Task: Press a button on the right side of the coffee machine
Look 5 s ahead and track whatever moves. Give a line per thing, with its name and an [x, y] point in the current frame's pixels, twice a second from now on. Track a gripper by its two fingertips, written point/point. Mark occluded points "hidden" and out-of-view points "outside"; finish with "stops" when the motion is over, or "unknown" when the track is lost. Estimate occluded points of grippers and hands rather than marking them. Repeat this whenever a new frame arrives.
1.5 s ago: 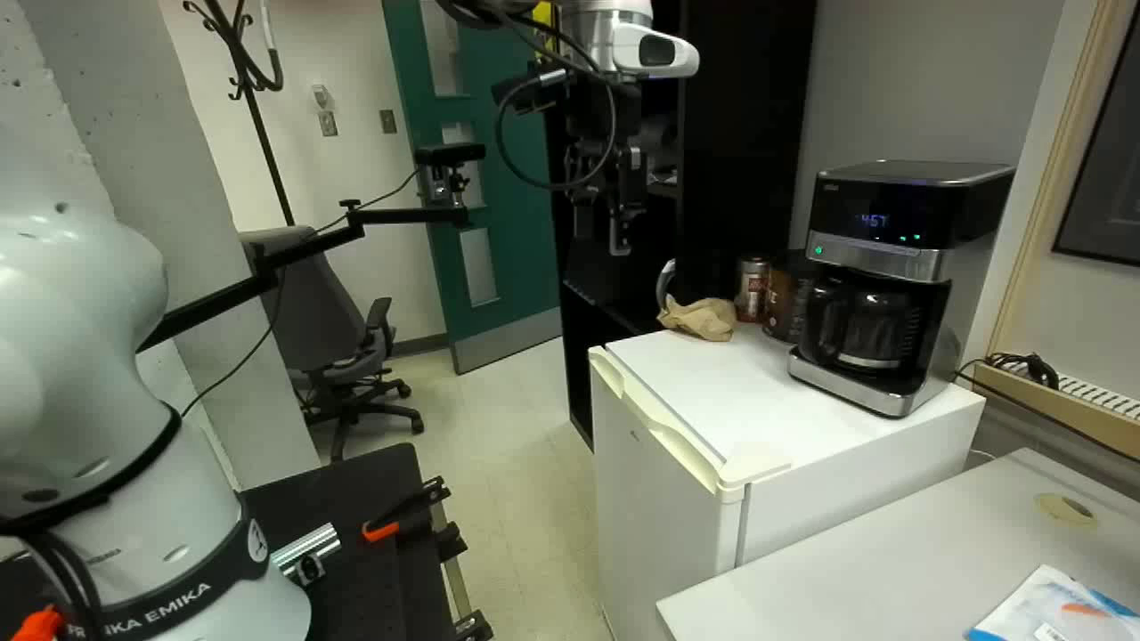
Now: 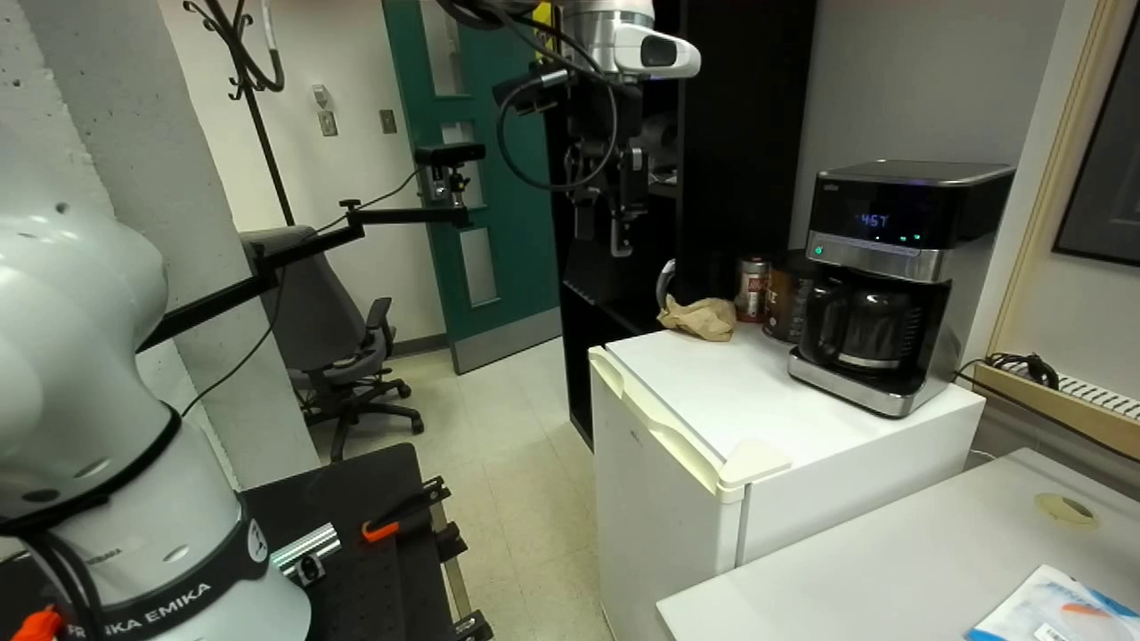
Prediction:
gripper: [624, 256]/[591, 241] [718, 274]/[669, 264] [836, 289]/[770, 277] [915, 282]/[839, 286] [906, 274]/[878, 278] [898, 262]/[897, 262] [912, 265]/[911, 265] [911, 262]/[910, 263] [912, 260]/[911, 260] [916, 259]/[915, 259] [896, 272]/[895, 272]

